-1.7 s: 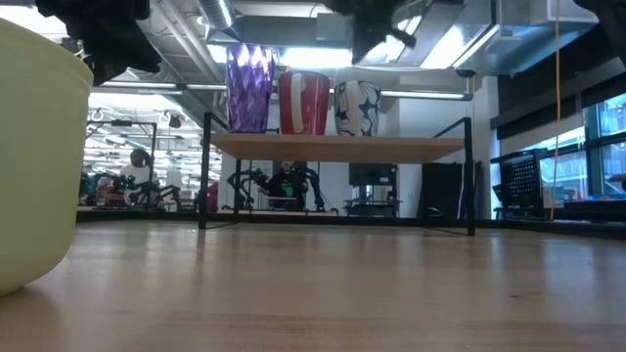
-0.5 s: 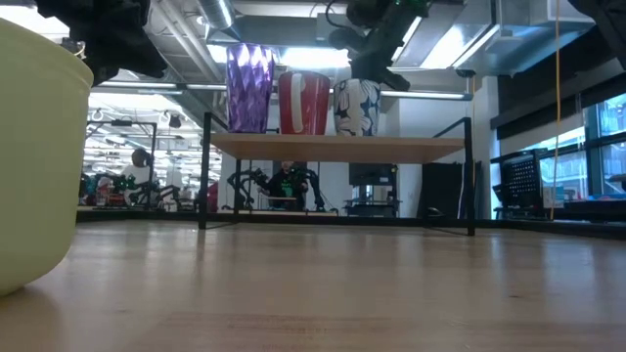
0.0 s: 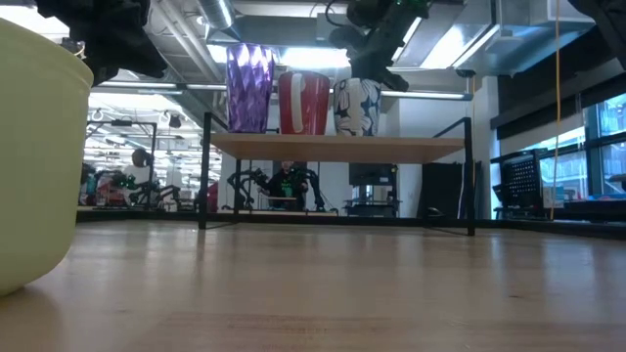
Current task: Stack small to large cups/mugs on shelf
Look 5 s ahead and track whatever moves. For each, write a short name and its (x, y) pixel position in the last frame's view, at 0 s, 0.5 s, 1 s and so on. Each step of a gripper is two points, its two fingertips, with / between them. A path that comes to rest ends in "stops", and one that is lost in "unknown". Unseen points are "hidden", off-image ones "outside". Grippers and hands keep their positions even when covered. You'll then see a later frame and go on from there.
robot's right gripper: (347, 101)/(348, 102) (347, 101)/(348, 102) (348, 101)/(348, 102) (348, 102)/(349, 102) (327, 54)/(327, 55) (342, 35)/(342, 35) (326, 59)/(327, 59) (338, 68)/(339, 68) (345, 70)/(345, 70) (346, 74)/(347, 74) (352, 76)/(353, 76)

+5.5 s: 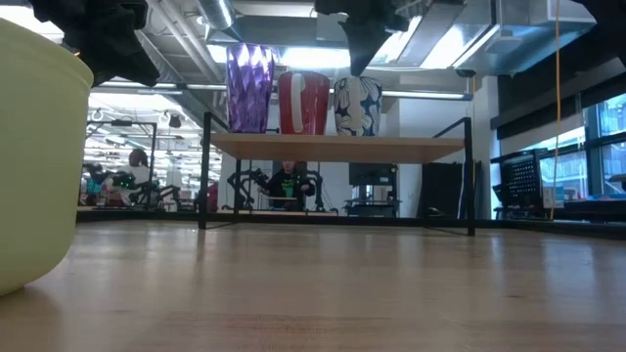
yellow mug: (37, 156) (37, 156) (37, 156) (37, 156) (37, 156) (37, 156) (37, 156) (37, 156) (37, 156) (40, 153) (49, 150)
robot's left gripper: (155, 83)/(157, 78) (155, 83)/(157, 78) (156, 83)/(157, 78) (156, 83)/(158, 78) (156, 83)/(158, 78) (156, 83)/(158, 78) (111, 74)/(110, 67) outside outside outside outside
robot's right gripper: (356, 77)/(356, 77) (334, 60)/(335, 60) (346, 77)/(347, 77) (346, 76)/(346, 76) (353, 78)/(354, 78) (297, 21)/(297, 22) outside outside outside outside outside

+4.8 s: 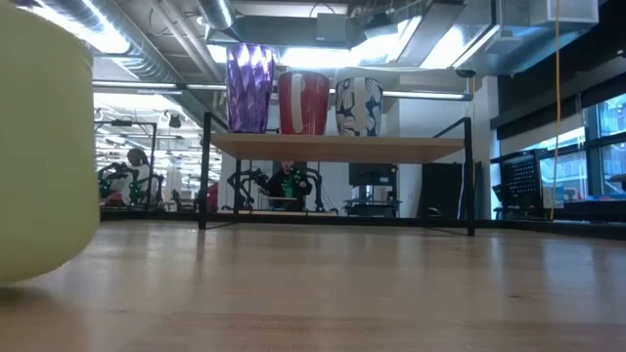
yellow mug: (43, 148) (57, 154) (73, 158) (90, 160) (118, 162) (162, 164) (171, 164) (171, 164) (171, 164) (171, 164) (187, 164)
robot's left gripper: outside outside outside outside (99, 110)/(84, 87) (51, 75)/(23, 36) outside (106, 74)/(97, 54) (61, 158)/(46, 147) (83, 157)/(79, 152) (76, 168)/(75, 167)
robot's right gripper: outside outside outside outside outside outside outside outside outside (350, 20)/(352, 21) (379, 47)/(380, 48)

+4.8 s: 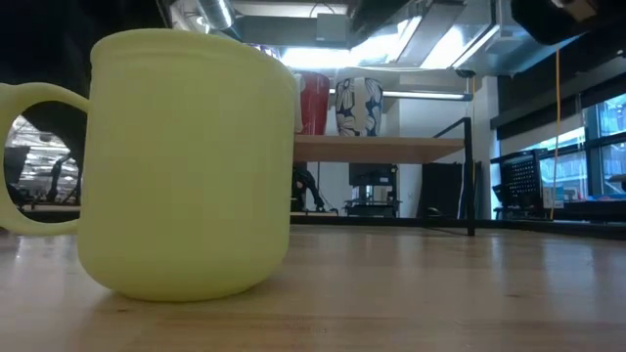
yellow mug: (171, 164) (204, 163) (242, 167) (281, 171) (312, 174) (328, 176) (341, 178) (370, 155) (414, 111) (447, 69) (423, 50)
robot's left gripper: (94, 141)/(93, 139) (100, 132)/(100, 131) (195, 134)/(194, 131) (186, 140)/(180, 125) (223, 165)/(220, 155) (245, 139)/(242, 127) (264, 137)/(261, 126) (244, 123)/(240, 110) (214, 187)/(210, 179) (203, 145)/(201, 141) (159, 71)/(156, 67)
robot's right gripper: (368, 27)/(368, 28) (362, 102)/(363, 103) (391, 157)/(395, 160) (426, 81)/(460, 102) (400, 63)/(435, 85) (402, 82)/(435, 102) (404, 108)/(438, 125) (406, 136)/(439, 150) (442, 152)/(446, 153) (481, 49)/(482, 49) (451, 43)/(452, 43)

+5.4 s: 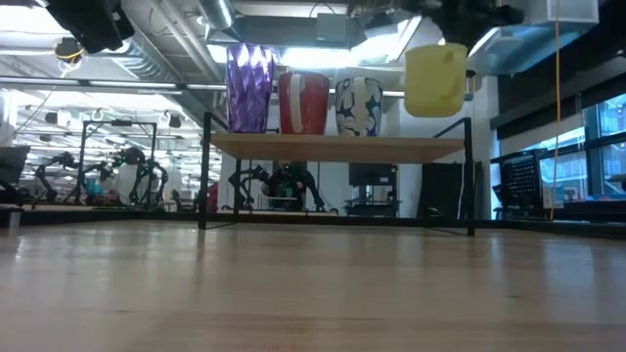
yellow mug: (435, 80) (425, 92) (424, 98) (419, 113) stops
robot's left gripper: (118, 47)/(115, 42) (145, 72)/(145, 68) (156, 79)/(156, 76) (160, 82)/(161, 78) (158, 83)/(159, 79) (156, 85)/(156, 82) (155, 86)/(155, 82) (155, 86)/(155, 83) (155, 86)/(155, 83) outside outside
robot's right gripper: (453, 70)/(454, 71) (432, 87)/(433, 88) (435, 93)/(436, 93) (427, 110)/(428, 110) (423, 113)/(425, 113) (424, 113)/(425, 114) (424, 114)/(427, 115) (423, 114)/(427, 115) (413, 73)/(419, 76) outside outside

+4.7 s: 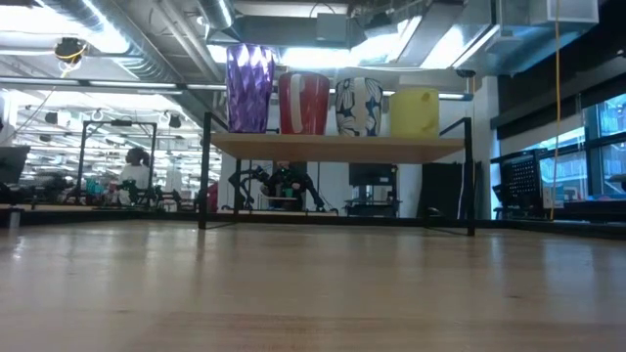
robot's left gripper: outside outside outside (164, 2)/outside (176, 71)/(175, 68) (172, 100)/(171, 96) stops
robot's right gripper: outside outside outside outside (492, 28)/(485, 43) (563, 62)/(549, 85) (511, 124)/(501, 131) stops

